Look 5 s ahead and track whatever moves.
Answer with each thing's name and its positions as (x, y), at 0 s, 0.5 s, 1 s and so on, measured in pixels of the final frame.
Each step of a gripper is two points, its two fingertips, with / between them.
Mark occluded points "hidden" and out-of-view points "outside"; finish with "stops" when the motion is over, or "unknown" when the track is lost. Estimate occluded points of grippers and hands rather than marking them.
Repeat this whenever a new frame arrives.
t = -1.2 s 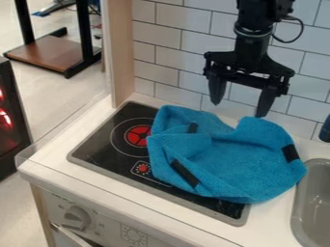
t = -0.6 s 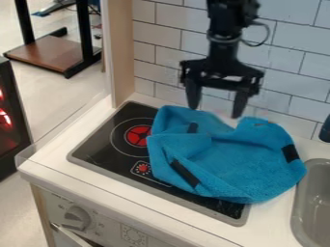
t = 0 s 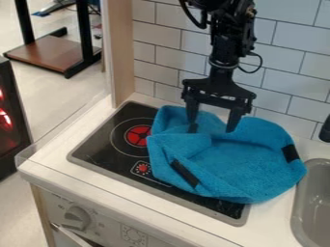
blue towel: (225, 155) (225, 155) (225, 155) (225, 155) (225, 155) (225, 155) (222, 154) (211, 153) (205, 153) stops
black robot gripper: (191, 123)/(229, 132) (183, 120)/(219, 127) (180, 122)/(216, 129) (181, 126)/(211, 130) (184, 130)/(204, 132) (190, 129)/(197, 129) (186, 119)/(192, 120) (142, 110)/(149, 111) (113, 109)/(124, 110) (102, 118)/(126, 118) (91, 118)/(130, 118)

